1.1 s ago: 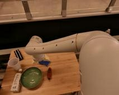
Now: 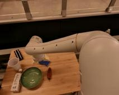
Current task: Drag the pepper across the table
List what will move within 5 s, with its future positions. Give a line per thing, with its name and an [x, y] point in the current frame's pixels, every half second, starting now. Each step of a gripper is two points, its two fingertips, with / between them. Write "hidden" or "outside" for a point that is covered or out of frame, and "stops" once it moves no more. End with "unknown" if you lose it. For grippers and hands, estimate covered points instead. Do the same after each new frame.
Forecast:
red pepper: [49, 74] [49, 74] [49, 74] [49, 74] [49, 74] [49, 74] [49, 74] [49, 74] [49, 74] [49, 73] [53, 71]
robot's right gripper: [35, 65]/[48, 60] [35, 65]/[48, 60] [35, 65]/[48, 60] [37, 66]/[50, 62] [43, 70]/[56, 68] [44, 71]/[56, 70] [45, 72]/[58, 71] [46, 73]/[56, 73] [47, 74]/[50, 74] [49, 72]/[50, 72] [54, 70]/[55, 70]

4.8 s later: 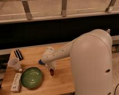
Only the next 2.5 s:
red pepper: [52, 71] [55, 71] [61, 70] [66, 71] [68, 72] [70, 73]
robot's right gripper: [52, 70]/[52, 70] [56, 71]/[57, 71] [61, 69]/[62, 69] [66, 70]/[67, 70] [70, 71]/[72, 72] [70, 71]/[72, 72]

